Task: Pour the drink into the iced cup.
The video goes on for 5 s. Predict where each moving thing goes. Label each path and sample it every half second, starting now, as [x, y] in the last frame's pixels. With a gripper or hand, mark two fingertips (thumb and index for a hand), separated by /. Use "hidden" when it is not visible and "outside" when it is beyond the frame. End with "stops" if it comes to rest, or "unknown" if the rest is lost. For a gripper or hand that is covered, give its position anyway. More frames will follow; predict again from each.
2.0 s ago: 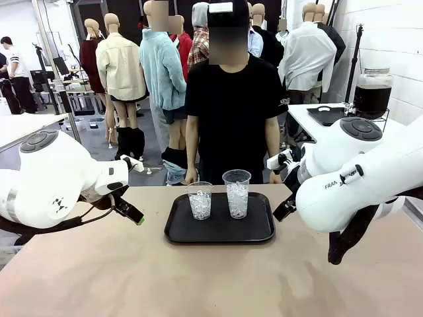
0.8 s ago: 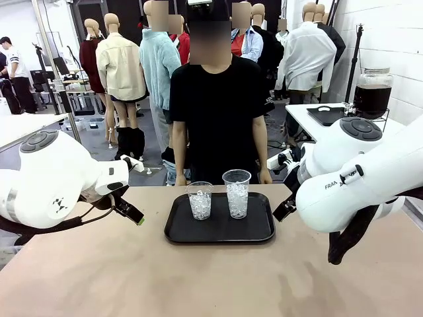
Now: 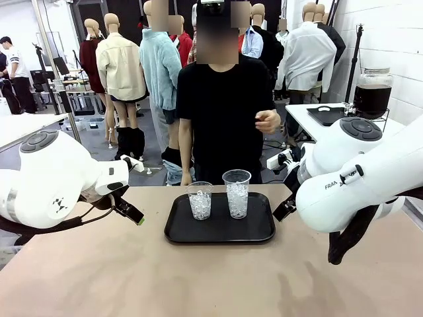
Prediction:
hand on the left: [190, 186]/[186, 190] [186, 186]/[182, 190] [182, 186]/[177, 190] [182, 186]/[177, 190] [186, 186]/[182, 190] [190, 186]/[186, 190] stops
hand on the right: [256, 124]/[256, 118] [244, 133]/[247, 137] [232, 142]/[239, 156] [228, 144]/[237, 162] [233, 141]/[241, 160] [235, 140]/[242, 159] [235, 140]/[242, 159] [234, 140]/[242, 159] [233, 139]/[241, 158] stops
robot's right gripper: [301, 203]/[280, 218] [301, 203]/[280, 218] [301, 203]/[280, 218] [301, 203]/[280, 218] [300, 189]/[287, 210] [297, 176]/[298, 196] [285, 176]/[290, 195] [285, 174]/[289, 192] [268, 190]/[275, 204] [246, 193]/[250, 207] [244, 193]/[246, 208]

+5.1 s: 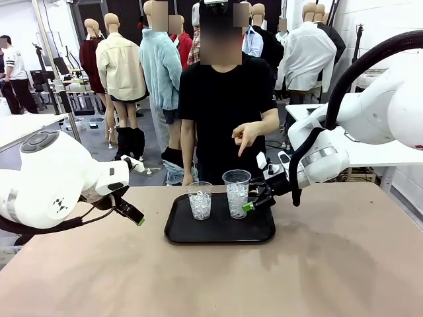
tall clear plastic cup with ice: [237, 193] [237, 193] [237, 193] [236, 193] [237, 193] [237, 192] [242, 179] [254, 152] [258, 144] stops
hand on the right: [233, 137]/[239, 156] [233, 137]/[240, 157] [233, 137]/[239, 157] [237, 139]/[239, 152] [250, 148]/[247, 153] [275, 172]/[278, 179] [275, 180]/[279, 184] [275, 181]/[279, 184] [271, 173]/[272, 180] [259, 160]/[259, 171] [245, 151]/[256, 164]
robot's right gripper: [243, 193]/[245, 208] [238, 196]/[240, 211] [238, 196]/[240, 210] [237, 198]/[238, 207] [238, 198]/[238, 207] [238, 198]/[238, 207] [240, 186]/[242, 195] [255, 156]/[256, 165] [257, 148]/[258, 156] stops

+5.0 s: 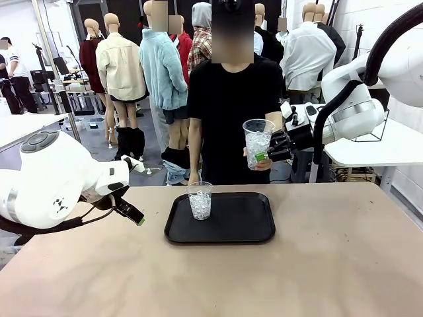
tall clear plastic cup with ice: [258, 143] [259, 143] [256, 142] [245, 135] [258, 130] [264, 128] [256, 128] [260, 123] [288, 112] [308, 111] [318, 118]
hand on the left: [198, 184]/[194, 189] [199, 185]/[194, 189] [196, 186]/[192, 190] [194, 186]/[189, 191] [190, 188]/[186, 192] [189, 188]/[184, 192] [189, 188]/[184, 192] [193, 188]/[189, 192] [216, 188]/[212, 193] [266, 177]/[264, 182] [326, 142]/[330, 147]
hand on the right: [245, 151]/[256, 164] [246, 151]/[256, 164] [243, 150]/[253, 162] [234, 144]/[245, 149] [247, 138]/[258, 143] [253, 135]/[264, 139] [247, 135]/[257, 139] [250, 130]/[262, 133] [277, 119]/[290, 121] [298, 116]/[309, 118] [310, 121]/[317, 123]
robot's right gripper: [257, 149]/[258, 158] [258, 149]/[259, 157] [259, 147]/[261, 159] [271, 148]/[272, 161] [299, 176]/[299, 189] [339, 197]/[327, 208] [364, 196]/[342, 202] [368, 193]/[343, 199] stops

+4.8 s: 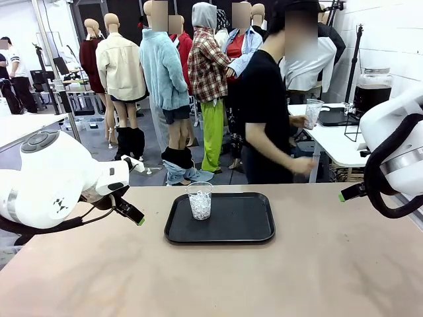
tall clear plastic cup with ice: [313, 114] [327, 124] [334, 125] [336, 125] stops
hand on the left: [312, 161]/[315, 166] [348, 114]/[353, 118] [352, 98]/[355, 100] [353, 99]/[356, 101] [355, 100]/[357, 102] stops
hand on the right: [304, 118]/[311, 121] [319, 127]/[327, 126] [325, 129]/[332, 125] [327, 129]/[335, 124] [328, 129]/[337, 124] stops

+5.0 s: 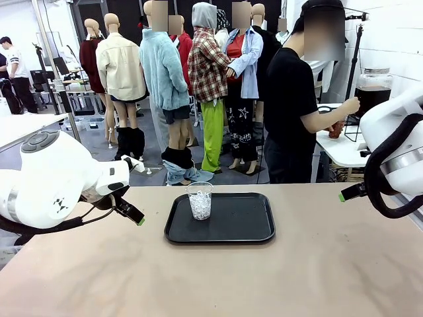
tall clear plastic cup with ice: [338, 125] [336, 124] [333, 123] [322, 119] [325, 106] [339, 110] stops
hand on the left: [357, 98]/[359, 100] [350, 101]/[353, 104] [346, 103]/[350, 106] [346, 102]/[350, 105] [342, 112]/[346, 114] [326, 122]/[328, 124] [323, 123]/[323, 126] [285, 143]/[284, 146] [240, 166]/[236, 170] [217, 174]/[213, 177] [207, 180]/[203, 183]
hand on the right: [331, 129]/[338, 124] [330, 129]/[337, 124] [327, 127]/[334, 122] [316, 118]/[323, 117] [327, 110]/[327, 106] [339, 115]/[337, 108] [325, 110]/[327, 106] [307, 129]/[310, 127] [288, 153]/[292, 155] [281, 171]/[284, 174] [279, 179]/[282, 183]

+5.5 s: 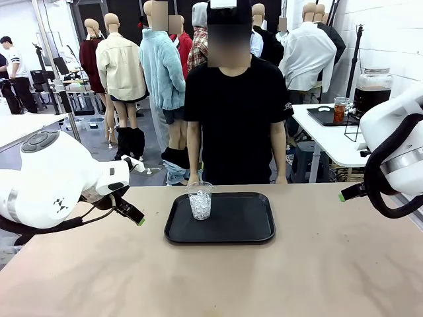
hand on the left: [198, 186]/[194, 190] [191, 187]/[186, 191] [192, 187]/[187, 191] [199, 180]/[193, 184] [199, 171]/[193, 179] [197, 162]/[191, 174] [194, 153]/[190, 169] [192, 152]/[189, 168] [193, 152]/[190, 167] [196, 149]/[192, 165] [198, 146]/[194, 162]
robot's left gripper: [142, 223]/[122, 211] [142, 223]/[122, 211] [142, 223]/[122, 211] [142, 223]/[122, 211] [142, 223]/[122, 211] [142, 223]/[122, 211] [142, 223]/[122, 211] [142, 223]/[122, 211] [143, 223]/[123, 210] [158, 211]/[148, 195] [159, 215]/[159, 198]

